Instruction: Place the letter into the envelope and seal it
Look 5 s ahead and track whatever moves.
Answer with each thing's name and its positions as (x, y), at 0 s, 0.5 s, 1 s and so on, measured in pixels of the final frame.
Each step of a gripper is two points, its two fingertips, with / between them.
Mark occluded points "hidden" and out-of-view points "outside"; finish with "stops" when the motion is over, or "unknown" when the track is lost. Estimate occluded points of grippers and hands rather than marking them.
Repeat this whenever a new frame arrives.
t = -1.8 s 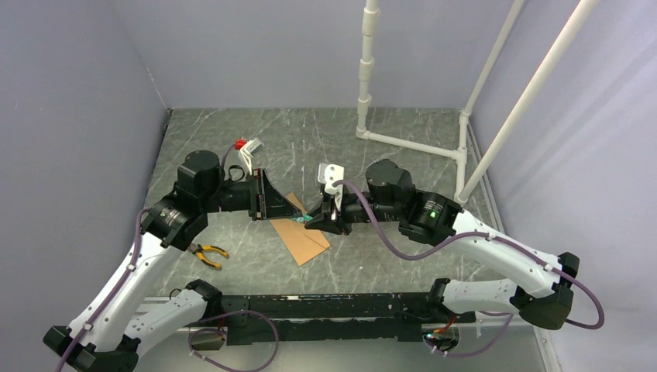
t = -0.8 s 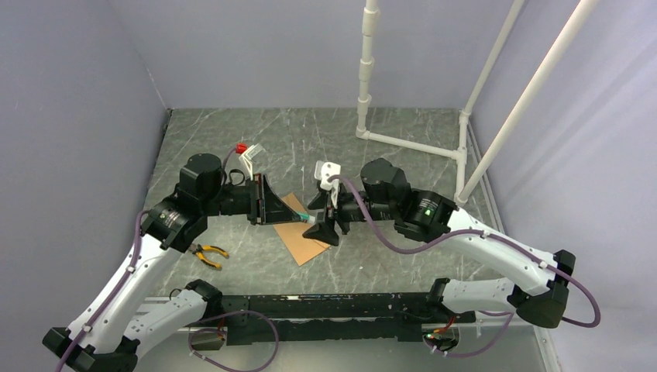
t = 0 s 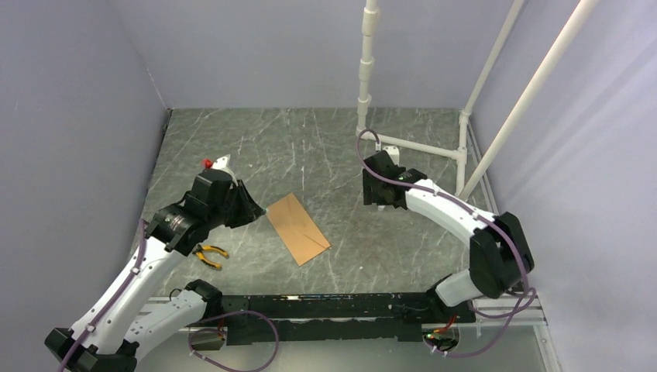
green and white glue stick: (258, 211) (266, 212) (269, 214) (272, 215) (295, 208) (318, 201) (320, 199) (320, 199) (316, 191) (312, 181) (310, 177)
small translucent glue cap: (381, 209) (381, 209) (381, 209) (381, 209) (355, 189) (332, 201) (330, 202) (328, 201) (325, 192) (321, 181) (319, 178)
robot's left gripper: (256, 212)/(261, 211) (264, 214)/(268, 213) (269, 216)/(273, 215) (269, 216)/(274, 215) (286, 211)/(290, 210) (311, 199)/(313, 199) (313, 200)/(315, 199) (315, 200)/(316, 199) (311, 191)/(312, 191) (308, 182)/(308, 182) (307, 179)/(307, 179)
robot's right gripper: (372, 198)/(393, 198) (374, 204)/(389, 204) (376, 205)/(386, 204) (380, 207)/(384, 206) (355, 187)/(359, 186) (334, 201)/(335, 197) (332, 204)/(333, 200) (330, 202)/(331, 198) (326, 193)/(327, 190) (322, 180)/(323, 178) (319, 176)/(319, 175)

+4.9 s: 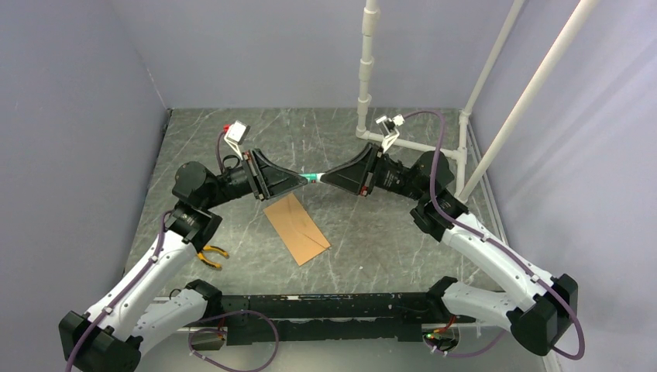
green and white glue stick: (310, 178) (309, 173) (313, 175) (320, 181) (321, 184) (321, 183) (321, 180) (328, 189) (348, 204) (371, 207) (383, 205)
small translucent glue cap: (319, 178) hidden hidden (331, 183) (331, 184) (330, 184) (329, 180) (335, 190) (354, 206) (378, 211) (386, 213)
robot's left gripper: (308, 179)/(308, 180) (309, 175)/(309, 176) (311, 171)/(311, 172) (314, 183)/(315, 184) (316, 184)/(316, 184) (317, 185)/(317, 185) (317, 181)/(318, 181) (321, 192)/(323, 193) (346, 204)/(348, 202) (366, 210)/(369, 205) (364, 206)/(377, 193)
robot's right gripper: (320, 177)/(320, 176) (315, 173)/(315, 173) (312, 168)/(312, 168) (325, 181)/(330, 182) (331, 185)/(334, 187) (329, 183)/(329, 183) (326, 177)/(325, 178) (332, 184)/(345, 187) (369, 184)/(390, 192) (371, 189)/(392, 197) (370, 192)/(390, 199)

